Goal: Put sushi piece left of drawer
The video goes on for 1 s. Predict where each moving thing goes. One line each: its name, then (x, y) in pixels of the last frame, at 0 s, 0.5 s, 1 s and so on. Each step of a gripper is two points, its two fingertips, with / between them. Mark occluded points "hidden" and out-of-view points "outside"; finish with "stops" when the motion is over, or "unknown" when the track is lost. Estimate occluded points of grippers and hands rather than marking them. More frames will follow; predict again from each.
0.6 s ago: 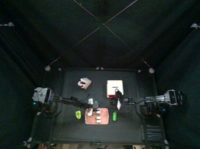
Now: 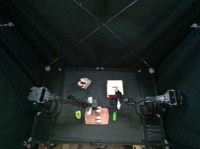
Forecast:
white sushi piece: (98, 109) (98, 97) (98, 93)
left gripper: (100, 109)/(97, 109) (100, 97)/(96, 97) (100, 92)/(97, 93)

